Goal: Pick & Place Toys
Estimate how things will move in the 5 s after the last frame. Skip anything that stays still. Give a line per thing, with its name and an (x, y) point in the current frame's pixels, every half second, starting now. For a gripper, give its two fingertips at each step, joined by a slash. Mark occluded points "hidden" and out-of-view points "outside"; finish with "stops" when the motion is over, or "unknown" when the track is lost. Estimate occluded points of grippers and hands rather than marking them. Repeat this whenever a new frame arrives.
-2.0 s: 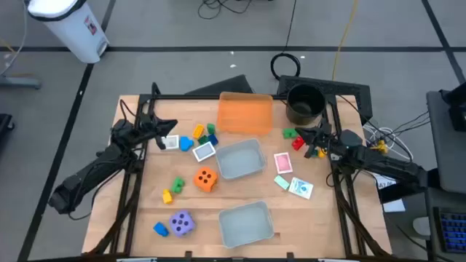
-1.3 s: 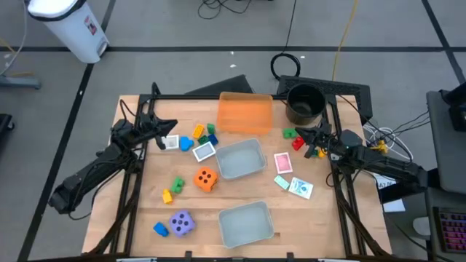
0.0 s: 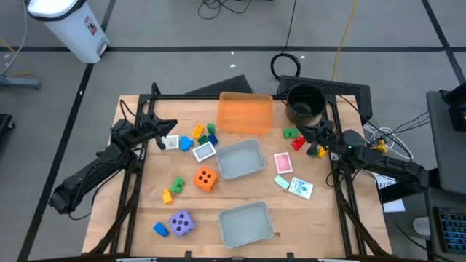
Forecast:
robot's left gripper: (179, 121)/(179, 122) (179, 121)/(179, 122) (179, 121)/(179, 122) (179, 121)/(179, 122) (179, 121)/(179, 122) (165, 108)/(165, 108) (181, 105)/(181, 110) (207, 110)/(207, 118) (210, 120)/(209, 130) stops
robot's right gripper: (296, 126)/(296, 126) (287, 104)/(287, 104) (263, 103)/(264, 103) (263, 102)/(263, 102) (263, 102)/(263, 102) (264, 97)/(265, 97) (268, 89)/(268, 88) (256, 111)/(258, 104) (256, 119)/(259, 112) (256, 122)/(259, 115) (256, 123)/(259, 116)

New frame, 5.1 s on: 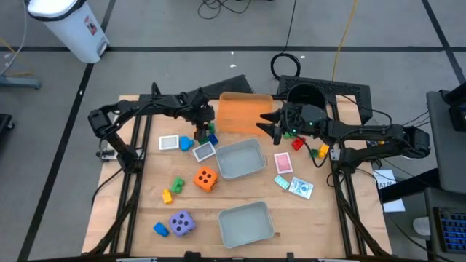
green toy brick: (211, 129) (221, 114) (231, 99) (240, 87) (244, 88) (246, 88) (247, 87) (246, 86) (250, 77) (252, 68) (238, 85)
robot's left gripper: (211, 123)/(211, 128) (205, 122)/(206, 126) (216, 89)/(218, 92) (233, 83)/(235, 84) (239, 86)/(241, 88) (241, 84)/(243, 85) (241, 84)/(243, 85) (242, 81)/(243, 84) (228, 56)/(225, 58) (216, 51)/(210, 56) (209, 61)/(200, 68)
robot's right gripper: (256, 123)/(260, 116) (256, 122)/(259, 114) (256, 103)/(262, 93) (241, 100)/(249, 89) (239, 95)/(248, 84) (242, 93)/(251, 83) (244, 91)/(249, 85) (243, 89)/(248, 83) (251, 81)/(257, 75) (249, 68)/(254, 62) (238, 93)/(240, 87)

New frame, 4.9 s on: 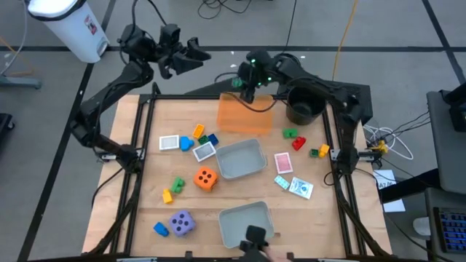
green toy brick: (237, 83) (241, 92) (233, 104) (227, 115) (228, 117) (230, 120) (230, 122) stops
robot's left gripper: (210, 59)/(202, 65) (210, 69)/(201, 75) (214, 72)/(205, 78) (216, 75)/(207, 81) (218, 79)/(209, 85) (218, 80)/(209, 86) (218, 80)/(209, 86) (218, 80)/(209, 86) (213, 81)/(204, 87) (201, 101)/(198, 108) (184, 132)/(186, 138)
robot's right gripper: (238, 89)/(240, 83) (242, 97)/(244, 92) (231, 108)/(232, 102) (228, 119)/(229, 114) (229, 122)/(230, 117) (230, 125)/(232, 120) (228, 127)/(230, 121) (225, 121)/(228, 113) (220, 102)/(224, 94) (220, 109)/(222, 102) (227, 128)/(230, 120)

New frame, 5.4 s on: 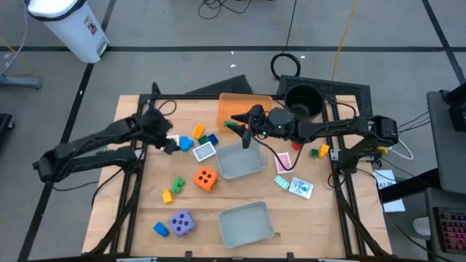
robot's left gripper: (176, 146)/(181, 149) (176, 138)/(182, 143) (176, 136)/(181, 143) (167, 133)/(170, 142) (165, 135)/(166, 144) (166, 132)/(169, 147) stops
robot's right gripper: (227, 125)/(231, 118) (227, 133)/(229, 125) (239, 140)/(239, 130) (245, 143)/(244, 135) (244, 138)/(245, 130) stops

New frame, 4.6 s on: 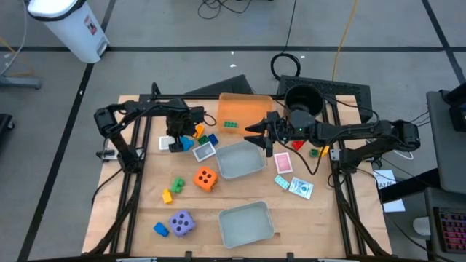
white playing card box: (169, 143) (169, 143) (169, 143) (169, 143) (168, 144) (168, 144) (170, 142) (177, 129) (185, 116) (194, 106) (213, 103)
robot's left gripper: (169, 136)/(171, 151) (170, 134)/(171, 149) (172, 133)/(174, 149) (170, 135)/(172, 150) (163, 140)/(167, 155) (165, 139)/(169, 155) (165, 140)/(169, 152) (161, 141)/(165, 152) (175, 127)/(183, 137) (196, 103)/(204, 111) (216, 102)/(221, 112)
robot's right gripper: (244, 137)/(245, 130) (244, 137)/(245, 130) (244, 137)/(245, 130) (244, 137)/(245, 130) (244, 137)/(245, 129) (244, 137)/(245, 129) (244, 137)/(245, 129) (244, 137)/(245, 129) (244, 132)/(245, 124) (243, 108)/(244, 103) (232, 116)/(232, 110)

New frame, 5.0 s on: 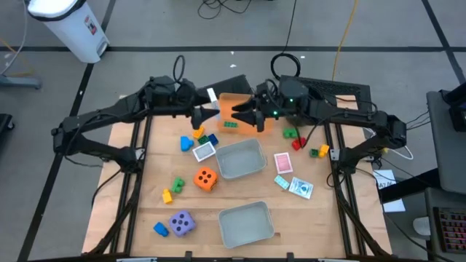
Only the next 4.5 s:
white playing card box: (213, 103) (217, 121) (214, 141) (218, 147) (223, 149) (228, 152) (229, 152) (228, 151) stops
robot's left gripper: (216, 102)/(221, 112) (221, 119)/(223, 129) (218, 144)/(215, 147) (230, 156)/(225, 155) (237, 159)/(232, 157) (237, 156)/(230, 154) (236, 157)/(229, 155) (235, 149)/(227, 145) (235, 142)/(226, 138) (231, 126)/(222, 121)
robot's right gripper: (232, 116)/(232, 110) (233, 121)/(232, 112) (242, 135)/(237, 124) (244, 140)/(238, 129) (245, 145)/(237, 135) (242, 149)/(233, 140) (239, 145)/(236, 142) (239, 142)/(237, 140) stops

